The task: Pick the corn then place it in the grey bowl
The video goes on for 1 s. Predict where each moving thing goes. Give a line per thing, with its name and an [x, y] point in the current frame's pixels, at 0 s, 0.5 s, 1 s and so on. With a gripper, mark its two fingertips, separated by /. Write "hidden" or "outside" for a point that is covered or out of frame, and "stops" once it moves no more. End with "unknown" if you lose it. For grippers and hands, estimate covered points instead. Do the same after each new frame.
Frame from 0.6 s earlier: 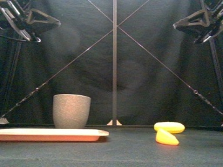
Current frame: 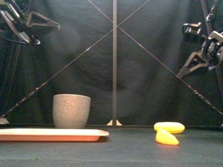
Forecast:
right gripper: [178, 76]/[179, 77] [173, 96]/[172, 95] [171, 113]/[168, 109]

